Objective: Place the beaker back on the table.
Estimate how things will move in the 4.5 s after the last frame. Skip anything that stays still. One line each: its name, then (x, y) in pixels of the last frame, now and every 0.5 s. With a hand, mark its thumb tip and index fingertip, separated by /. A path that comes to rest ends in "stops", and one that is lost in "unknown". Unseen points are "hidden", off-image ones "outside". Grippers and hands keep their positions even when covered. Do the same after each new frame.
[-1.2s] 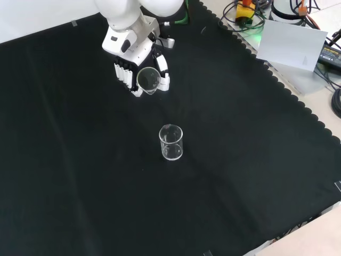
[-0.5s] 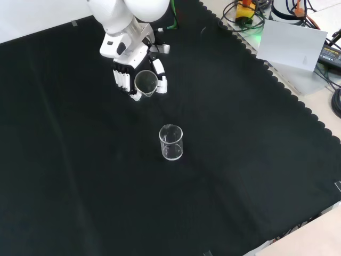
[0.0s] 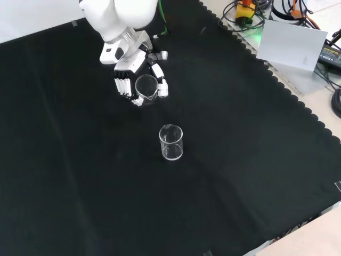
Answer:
clear glass beaker: (147, 90) (148, 95) (149, 100) (150, 105) (149, 107) (148, 108) (148, 107) (146, 107) (144, 108) (142, 108)
five-fingered robot hand: (161, 95)/(141, 104) (162, 100)/(142, 108) (164, 105)/(143, 112) (164, 110)/(144, 118) (163, 112)/(143, 120) (162, 114)/(142, 121) (162, 112)/(142, 119) (159, 106)/(136, 113) (156, 101)/(130, 107) (153, 95)/(125, 101)

